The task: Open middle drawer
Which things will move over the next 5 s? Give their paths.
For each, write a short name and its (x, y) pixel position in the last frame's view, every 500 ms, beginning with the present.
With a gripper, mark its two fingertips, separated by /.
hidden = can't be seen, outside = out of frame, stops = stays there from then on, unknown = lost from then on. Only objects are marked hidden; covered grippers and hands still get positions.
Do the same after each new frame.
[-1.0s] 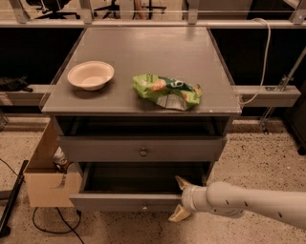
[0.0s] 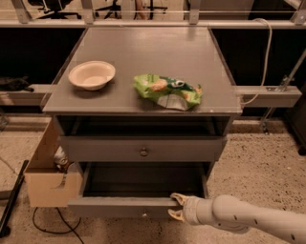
gray drawer with metal knob: (143, 188) (142, 189) (142, 191) (142, 193) (142, 194) (142, 194) (142, 194) (142, 194) (142, 194) (141, 201) (141, 201)
robot gripper: (171, 195)/(168, 211) (170, 197)/(168, 213) (171, 198)/(169, 214) (172, 201)/(170, 216) (172, 203)/(171, 218) (172, 204)/(170, 223) (175, 198)/(171, 239) (177, 194)/(174, 241) (174, 204)/(170, 232) (173, 211)/(172, 227) (173, 213)/(172, 227)

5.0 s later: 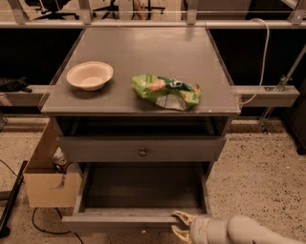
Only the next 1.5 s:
robot gripper: (173, 213)/(172, 227) (175, 209)/(173, 233) (176, 205)/(174, 240) (177, 203)/(174, 242)

